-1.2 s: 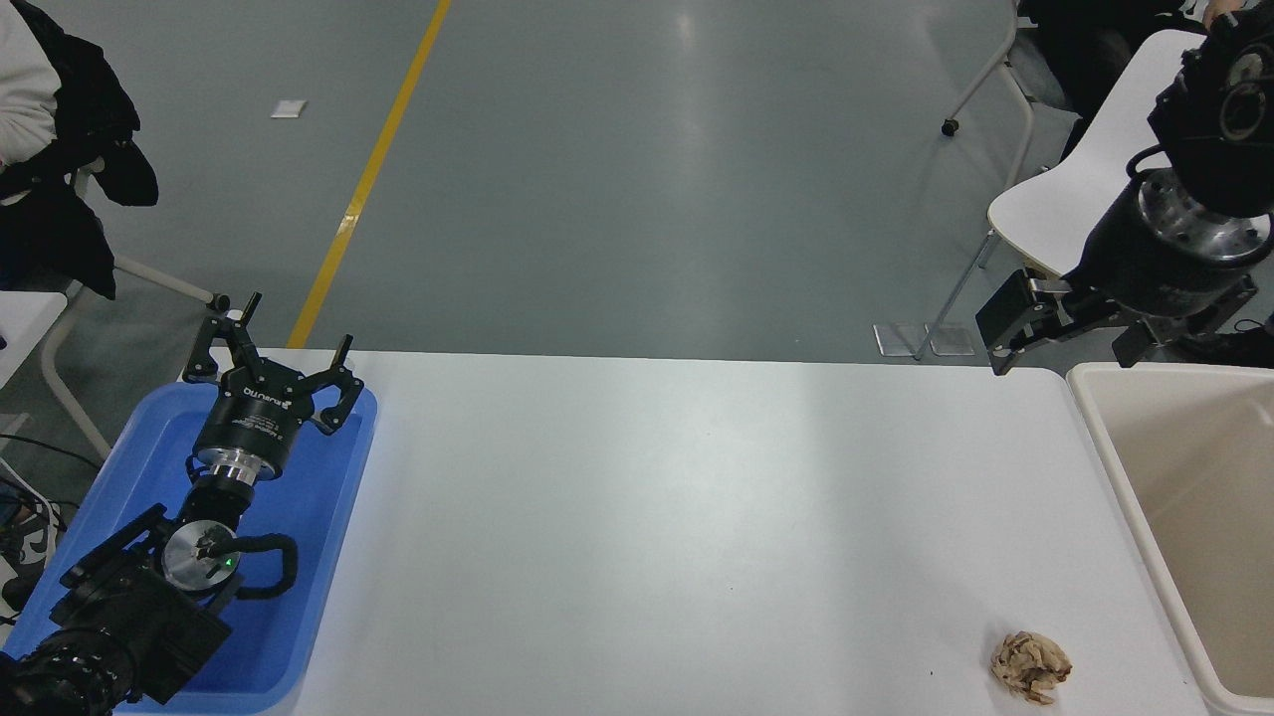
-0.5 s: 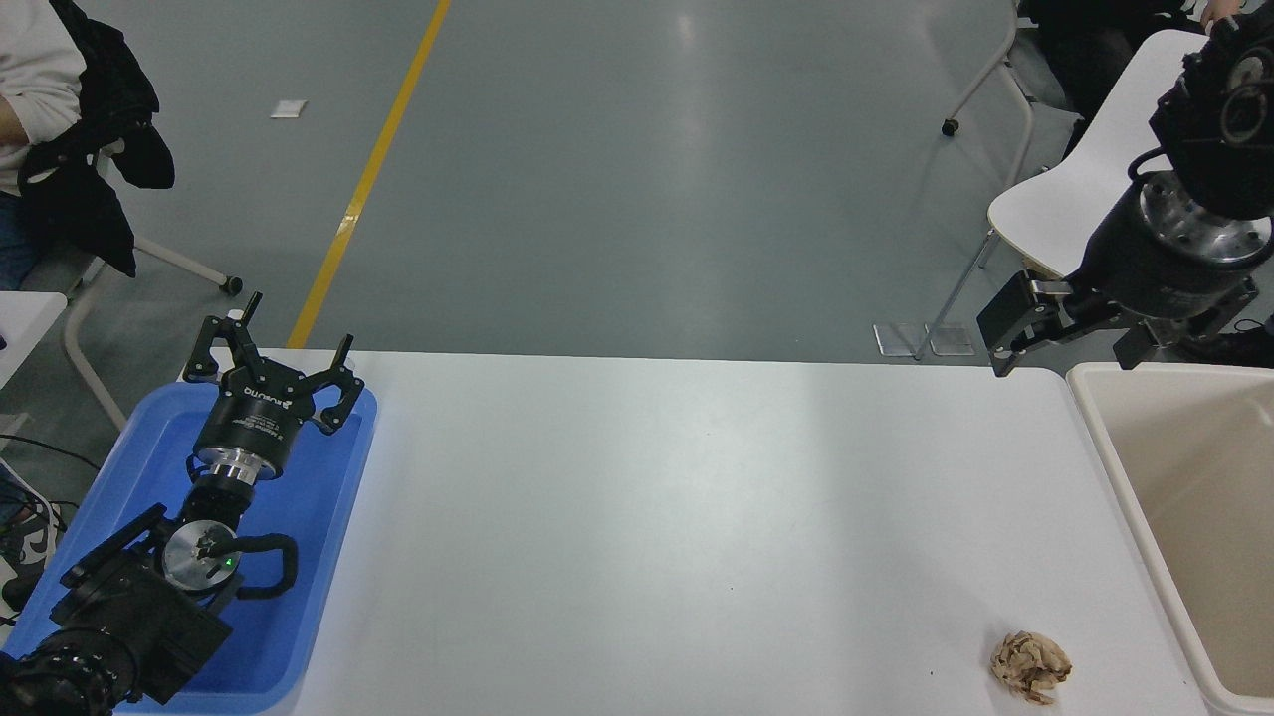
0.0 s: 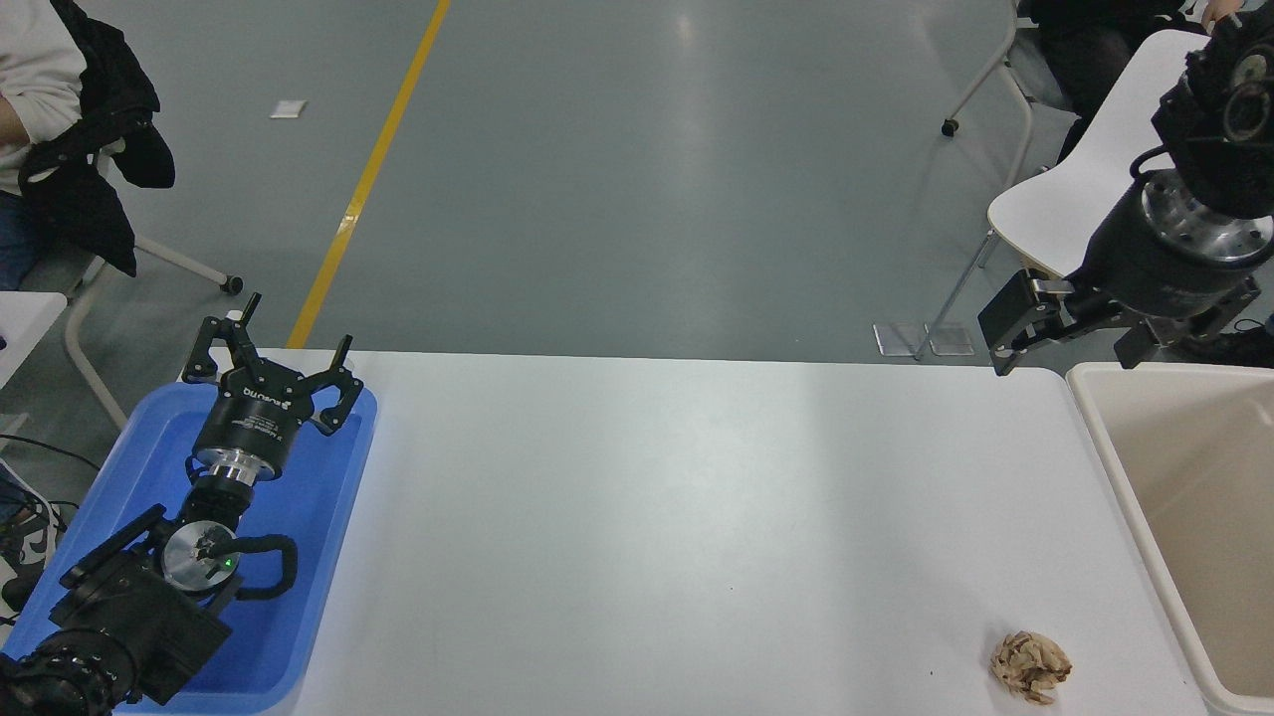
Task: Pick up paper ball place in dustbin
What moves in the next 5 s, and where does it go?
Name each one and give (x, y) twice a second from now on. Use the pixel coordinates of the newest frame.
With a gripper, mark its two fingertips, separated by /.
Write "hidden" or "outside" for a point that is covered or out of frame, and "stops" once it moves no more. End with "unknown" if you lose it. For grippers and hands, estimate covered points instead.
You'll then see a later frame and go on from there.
crumpled brown paper ball: (1031, 666) (1031, 666) (1031, 666) (1031, 666) (1031, 666) (1031, 666) (1030, 666) (1028, 662) (1038, 642) (1074, 611) (1077, 538)
right gripper: (1001, 372)/(1127, 364) (1014, 382)/(1139, 378) (1035, 462)/(1159, 466) (1038, 590)/(1146, 605) (1022, 641)/(1115, 661) (1005, 648)/(1093, 672) (995, 652)/(1078, 676) (987, 651)/(1046, 677) (1011, 633)/(1018, 660) (1050, 597)/(1056, 631) (1060, 522)/(1064, 568)

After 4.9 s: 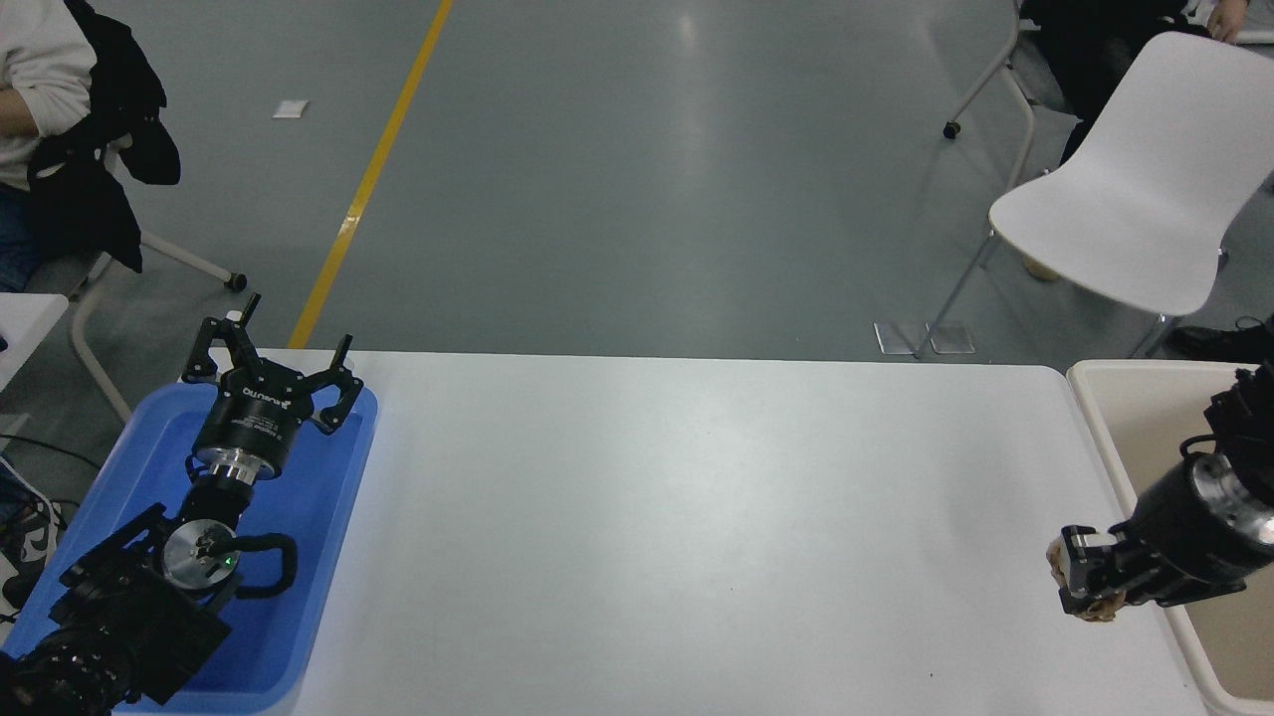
crumpled brown paper ball: (1085, 577) (1062, 405) (1087, 336) hidden hidden hidden hidden (1264, 527) hidden hidden hidden
right gripper: (1067, 561)/(1073, 605) (1048, 389)/(1044, 440) (1073, 316)/(1065, 372) outside outside outside (1265, 497)/(1272, 521) (1262, 487)/(1272, 524) (1241, 475)/(1272, 550) (1203, 434)/(1228, 524) (1132, 345)/(1107, 425)

